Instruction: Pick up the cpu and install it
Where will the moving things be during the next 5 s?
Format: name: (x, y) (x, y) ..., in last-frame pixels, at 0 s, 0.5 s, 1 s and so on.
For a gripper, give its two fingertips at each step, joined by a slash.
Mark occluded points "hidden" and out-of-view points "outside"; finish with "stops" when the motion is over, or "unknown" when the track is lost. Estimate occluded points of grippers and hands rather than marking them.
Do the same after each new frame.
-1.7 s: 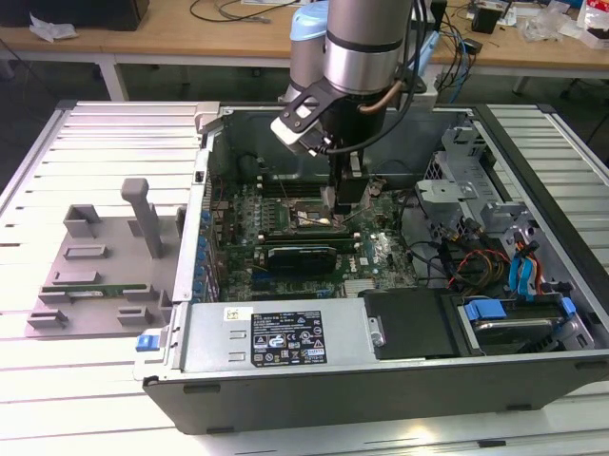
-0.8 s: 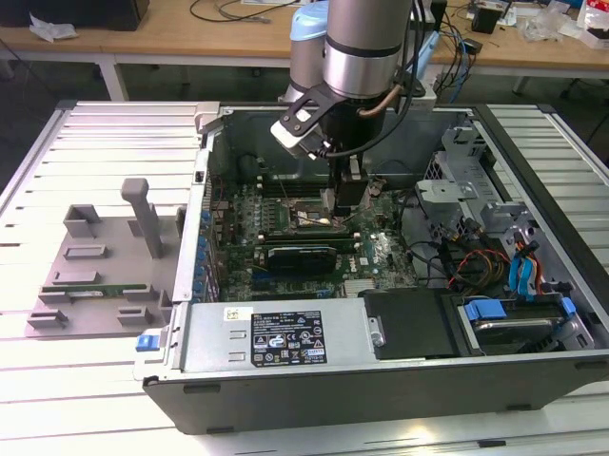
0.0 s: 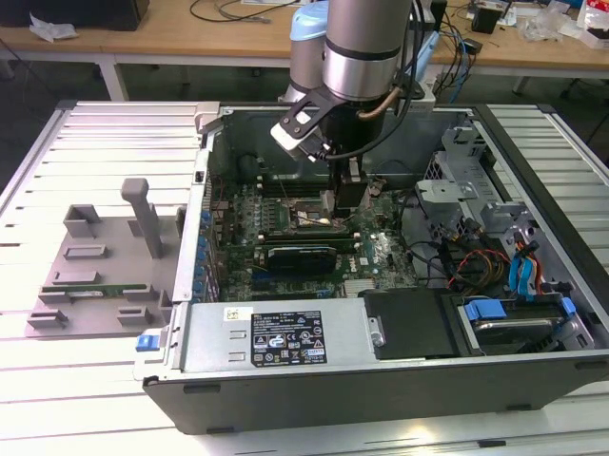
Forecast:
square CPU chip: (337, 201) (337, 203) (337, 204) (337, 205) (337, 207) (337, 208) (337, 210) stops
gripper: (339, 228)/(335, 205) (339, 229)/(334, 206) (339, 230)/(334, 207) (339, 231)/(334, 208) (338, 232)/(334, 210) (338, 234)/(334, 211) (338, 235)/(334, 212) stops

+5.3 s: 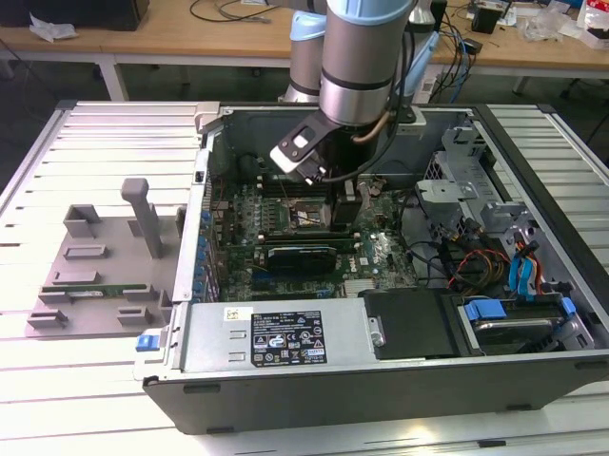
square CPU chip: (336, 215) (336, 216) (335, 216) (334, 213) (331, 210) (327, 208) (324, 205) (320, 207) (317, 208) (313, 209) (312, 210)
gripper: (336, 240)/(332, 218) (336, 241)/(332, 219) (336, 242)/(332, 220) (335, 240)/(330, 218) (331, 233)/(327, 211) (329, 232)/(326, 211) (325, 228)/(321, 207) (320, 226)/(316, 205) (316, 227)/(313, 207) (314, 233)/(311, 212) (313, 234)/(311, 214)

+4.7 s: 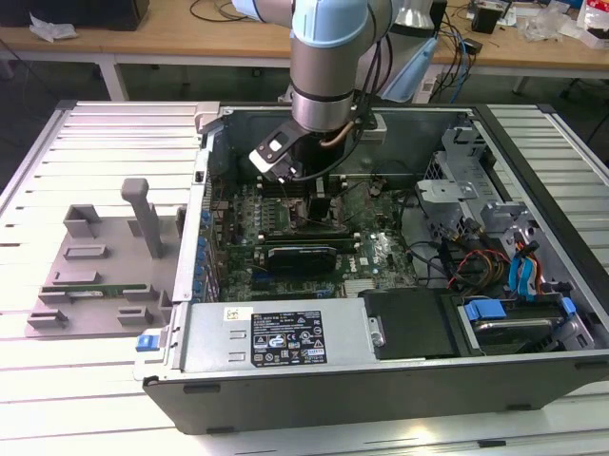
gripper: (314, 233)/(311, 213) (313, 234)/(311, 214) (313, 234)/(311, 214) (314, 234)/(310, 211) (313, 233)/(310, 210) (314, 234)/(311, 210) (315, 229)/(311, 205) (314, 221)/(312, 212) (311, 220)/(311, 219) (314, 223)/(314, 222) (317, 212)/(317, 212)

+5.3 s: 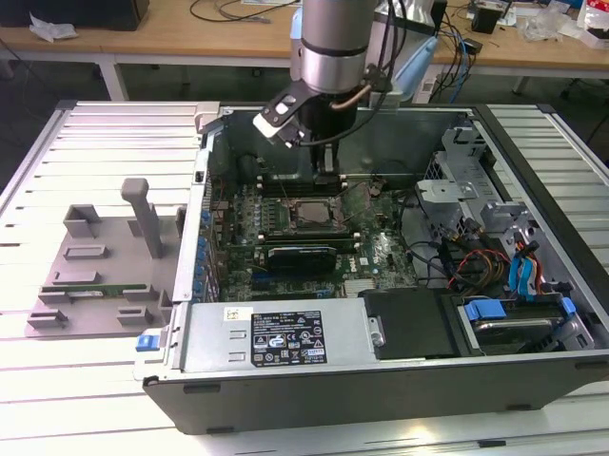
gripper: (318, 204)/(318, 204) (319, 192)/(319, 192) (320, 188)/(320, 188) (320, 188)/(320, 188) (321, 188)/(321, 188) (335, 188)/(335, 188) (350, 187)/(350, 187) (366, 187)/(366, 187) (372, 187)/(372, 187) (377, 187)/(377, 187) (395, 189)/(395, 188)

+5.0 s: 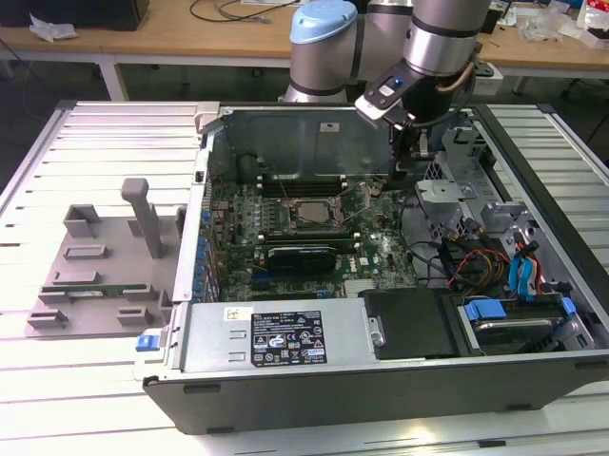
gripper: (395, 189)/(395, 188) (394, 190)/(394, 190) (394, 192)/(393, 191) (393, 193)/(393, 193) (392, 195)/(392, 195) (384, 197)/(384, 197) (382, 198)/(382, 198) (381, 198)/(381, 198) (380, 203)/(380, 203) (376, 205)/(376, 205) (369, 205)/(369, 205)

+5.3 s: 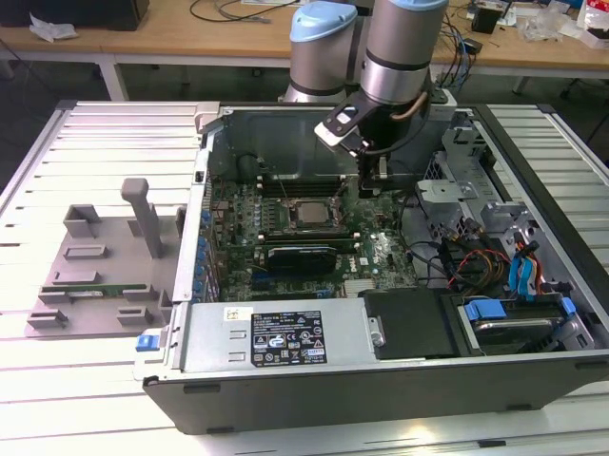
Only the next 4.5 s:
metal socket retention frame: (338, 199) (337, 198) (333, 199) (327, 204) (321, 208) (314, 212) stops
gripper: (364, 206)/(364, 205) (358, 206)/(358, 206) (354, 206)/(354, 206) (349, 206)/(349, 206) (346, 207)/(346, 206) (342, 207)/(342, 207) (338, 207)/(338, 207) (335, 207)/(335, 207) (332, 208)/(332, 208) (329, 208)/(329, 208)

